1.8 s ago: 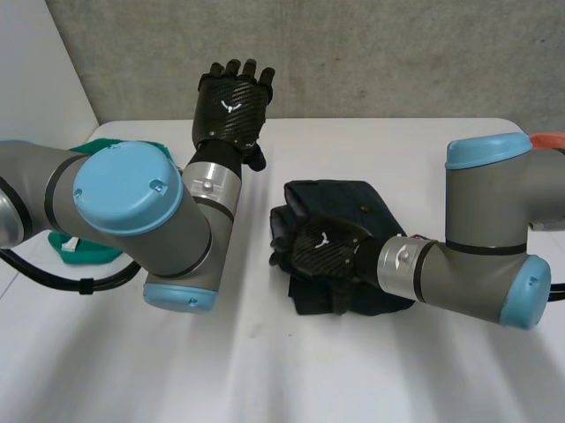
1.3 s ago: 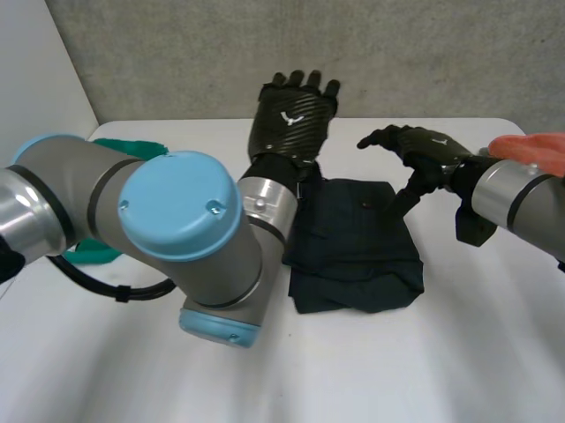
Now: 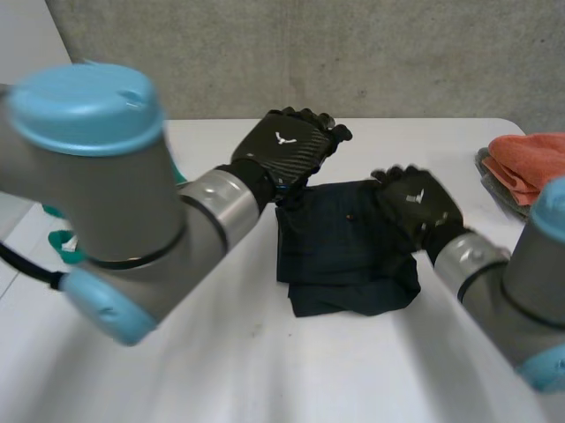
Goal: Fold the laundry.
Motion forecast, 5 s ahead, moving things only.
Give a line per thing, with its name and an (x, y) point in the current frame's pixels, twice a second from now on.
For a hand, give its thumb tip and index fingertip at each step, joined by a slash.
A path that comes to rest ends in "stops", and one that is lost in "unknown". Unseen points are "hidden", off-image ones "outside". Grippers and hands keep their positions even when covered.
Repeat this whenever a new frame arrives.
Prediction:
dark navy garment: (346, 249) (340, 236) (333, 224) (400, 172) (483, 117) (532, 120) (537, 152) stops
green towel: (122, 196) (122, 196) (122, 196) (122, 196) (122, 196) (122, 196) (122, 196) (122, 196) (122, 195) (129, 191) (167, 179)
left robot hand: (292, 220)/(349, 137) (293, 232)/(348, 143) (294, 244)/(346, 149) (301, 250)/(356, 151) (307, 254)/(366, 152) (311, 258)/(369, 155) (316, 261)/(376, 154) (261, 225)/(304, 122) (141, 165)/(150, 83) (115, 213)/(128, 172) (168, 175)/(179, 146)
right robot hand: (385, 269)/(369, 185) (372, 259)/(356, 192) (360, 249)/(343, 199) (429, 183)/(415, 138) (501, 119)/(490, 75) outside outside outside (383, 253)/(352, 169) (399, 279)/(364, 202) (414, 270)/(386, 194)

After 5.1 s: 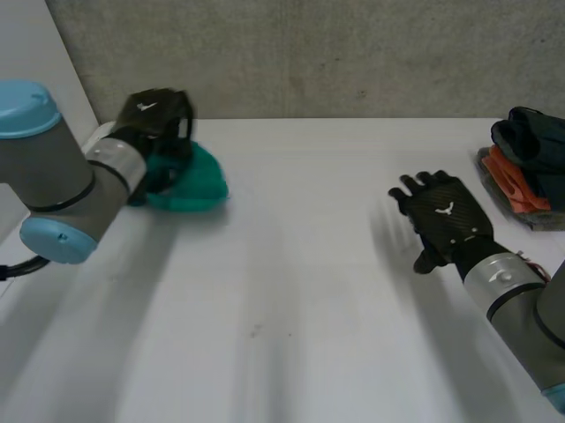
green towel: (175, 176) (249, 233) (322, 289) (322, 282) (322, 280) (320, 288) (318, 295) (318, 298) (318, 298) (318, 286) (311, 287)
left robot hand: (179, 167)/(189, 141) (182, 192)/(206, 146) (185, 217)/(222, 151) (196, 207)/(222, 161) (197, 213)/(215, 175) (180, 244)/(200, 194) (164, 275)/(184, 213) (159, 310)/(175, 247) (162, 313)/(173, 267) (150, 265)/(160, 232) (144, 266)/(154, 237)
right robot hand: (418, 269)/(390, 192) (428, 293)/(394, 217) (438, 318)/(397, 241) (429, 315)/(402, 257) (429, 307)/(408, 257) (441, 294)/(414, 236) (453, 280)/(421, 214) (460, 295)/(428, 223) (462, 311)/(430, 237) (469, 308)/(437, 233) (472, 309)/(439, 234)

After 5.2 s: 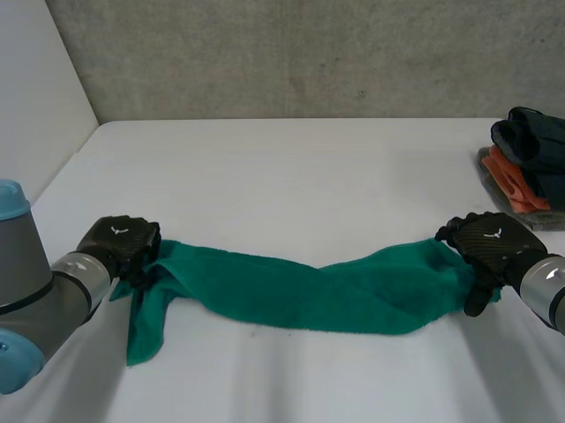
green towel: (306, 293) (306, 284) (275, 230) (270, 115) (320, 237) (321, 234) (322, 230) (320, 226) (315, 220) (311, 214) (307, 168)
left robot hand: (146, 286)/(155, 256) (139, 231)/(148, 207) (147, 190)/(157, 161) outside (147, 187)/(155, 155) (162, 182)/(171, 149) (177, 177)/(187, 142) (181, 172)/(191, 136) (178, 166)/(188, 131) (175, 160)/(184, 126) (156, 114)/(163, 86)
right robot hand: (471, 312)/(437, 238) (483, 308)/(455, 249) (470, 264)/(446, 219) (488, 89)/(477, 59) (459, 222)/(434, 193) (442, 261)/(419, 224) (425, 299)/(405, 255) (418, 304)/(400, 261) (418, 285)/(400, 252) (418, 266)/(401, 243) (441, 188)/(428, 168)

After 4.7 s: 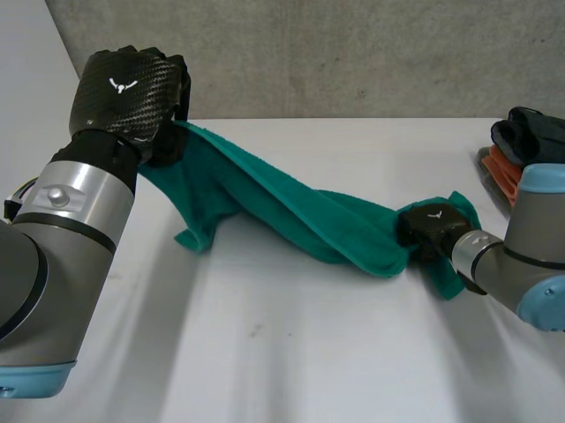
green towel: (309, 211) (305, 139) (302, 66) (302, 175) (310, 250) (320, 244) (321, 230) (319, 233) (334, 237) (357, 240) (309, 242)
left robot hand: (174, 158)/(183, 123) (144, 85)/(150, 62) (114, 13)/(117, 0) (138, 188)/(148, 162) (142, 283)/(154, 256) (155, 233)/(163, 208) (164, 183)/(173, 142) (162, 200)/(173, 140) (158, 227)/(170, 152) (135, 220)/(144, 133) (159, 224)/(173, 133)
right robot hand: (418, 259)/(402, 239) (457, 141)/(446, 122) (496, 23)/(491, 4) (453, 202)/(431, 170) (471, 298)/(443, 262) (473, 251)/(450, 218) (472, 200)/(455, 145) (478, 225)/(465, 172) (497, 258)/(484, 232) (439, 205)/(417, 178) (336, 221)/(304, 168)

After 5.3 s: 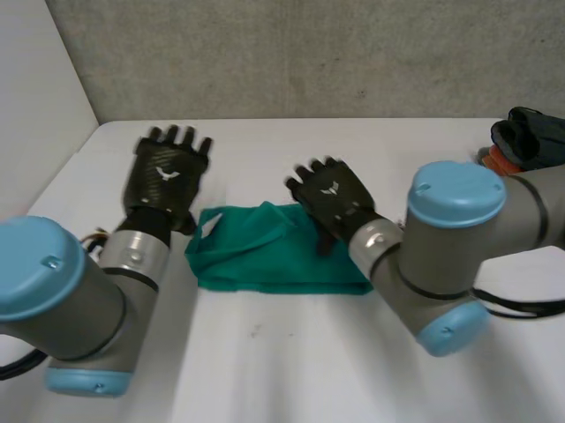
green towel: (282, 248) (284, 246) (303, 252) (346, 271) (318, 274) (317, 273) (316, 274) (313, 268) (308, 253) (379, 179) (501, 65)
left robot hand: (190, 230)/(207, 139) (200, 254)/(207, 184) (210, 256)/(222, 177) (221, 270)/(240, 186) (216, 244)/(230, 152) (280, 305)/(298, 222) (274, 267)/(306, 177) (274, 247)/(315, 152) (280, 250)/(322, 156) (292, 258)/(342, 160) (307, 267)/(370, 163)
right robot hand: (322, 251)/(289, 182) (355, 287)/(334, 247) (388, 290)/(365, 248) (418, 269)/(397, 231) (327, 282)/(276, 211) (357, 296)/(328, 232) (348, 322)/(314, 251) (341, 324)/(306, 256) (337, 290)/(306, 241) outside outside

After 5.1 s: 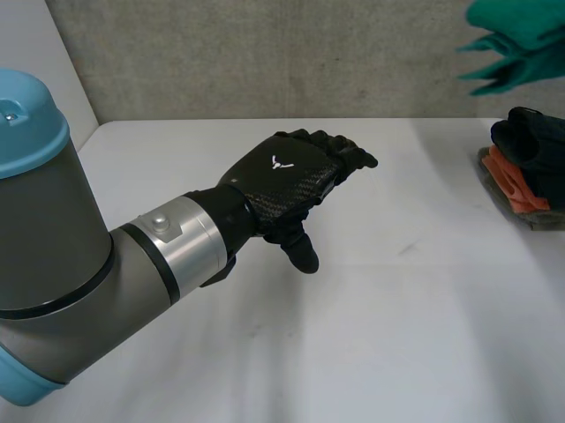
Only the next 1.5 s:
dark navy garment: (536, 152) (539, 169) (536, 160) (532, 174)
green towel: (525, 42) (534, 131) (546, 118) (543, 143)
left robot hand: (310, 269)/(375, 164) (314, 278)/(380, 171) (313, 281)/(376, 176) (313, 282)/(377, 177)

